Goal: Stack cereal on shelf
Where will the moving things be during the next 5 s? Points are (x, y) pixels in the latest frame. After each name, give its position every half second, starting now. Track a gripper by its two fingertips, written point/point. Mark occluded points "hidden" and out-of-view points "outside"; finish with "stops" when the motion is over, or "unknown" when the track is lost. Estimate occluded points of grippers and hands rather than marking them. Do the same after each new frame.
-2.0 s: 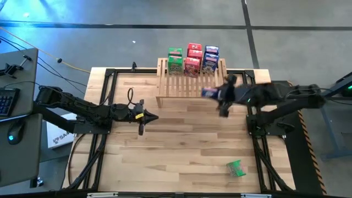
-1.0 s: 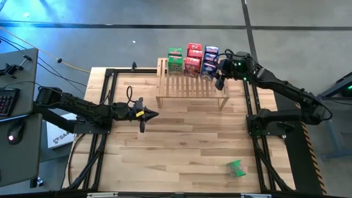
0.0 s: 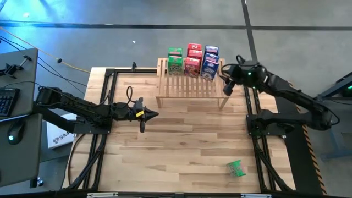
green cereal box: (236, 168) (236, 168) (236, 168) (236, 168) (236, 168) (236, 168) (230, 166) (219, 163) (194, 153) (178, 145) (176, 141)
robot's left gripper: (159, 114)/(159, 114) (159, 113)/(159, 113) (159, 114)/(159, 114) (159, 118)/(159, 118) (158, 122)/(158, 122) (157, 128)/(157, 128) (156, 129)/(156, 129) (156, 129)/(156, 129) (158, 132)/(158, 132) (162, 135)/(162, 135) (162, 138)/(161, 140)
robot's right gripper: (219, 76)/(222, 71) (217, 71)/(218, 70) (219, 76)/(219, 76) (221, 115)/(221, 115) (231, 153)/(231, 152) (236, 177)/(245, 170) (232, 174)/(240, 169) (222, 168)/(225, 164) (195, 152)/(196, 148) (181, 148)/(181, 143) (179, 145)/(179, 138)

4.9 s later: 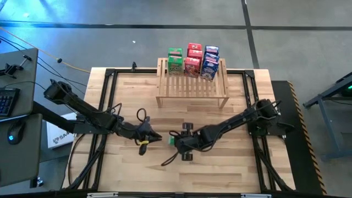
green cereal box: (177, 141) (176, 141) (176, 141) (175, 140) (175, 141) (175, 142) (174, 134) (171, 113) (171, 89) (172, 78) (172, 76)
robot's left gripper: (162, 138)/(162, 139) (163, 139)/(162, 146) (173, 141)/(173, 148) (170, 140)/(169, 148) (176, 134)/(176, 145) (176, 134)/(175, 145) (174, 138)/(173, 145) (168, 115)/(167, 120) (168, 85)/(168, 91) (170, 74)/(170, 80) (170, 70)/(171, 79)
robot's right gripper: (179, 145)/(179, 140) (180, 150)/(179, 138) (194, 150)/(193, 149) (195, 151)/(195, 150) (196, 155)/(196, 154) (197, 156)/(197, 155) (197, 154)/(196, 153) stops

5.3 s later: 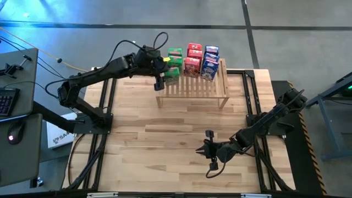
robot's left gripper: (170, 68)/(171, 77) (161, 77)/(162, 83) (164, 77)/(165, 78) (168, 79)/(168, 80) (173, 82)/(174, 82) (174, 77)/(174, 78) (172, 89)/(173, 90) (162, 103)/(162, 104) (154, 103)/(154, 104) (147, 102)/(147, 103) (142, 100)/(142, 100)
robot's right gripper: (196, 152)/(196, 151) (196, 152)/(196, 152) (196, 152)/(196, 151) (197, 152)/(196, 151) (196, 150)/(196, 149) (196, 150)/(196, 150) (198, 152)/(198, 152) (210, 137)/(210, 137) (221, 118)/(221, 118) (224, 108)/(224, 108) (224, 102)/(224, 102)

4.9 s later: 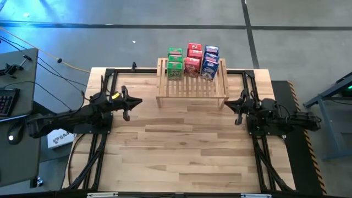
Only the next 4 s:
robot's right gripper: (224, 103)/(224, 103) (223, 98)/(223, 98) (225, 93)/(225, 93) stops

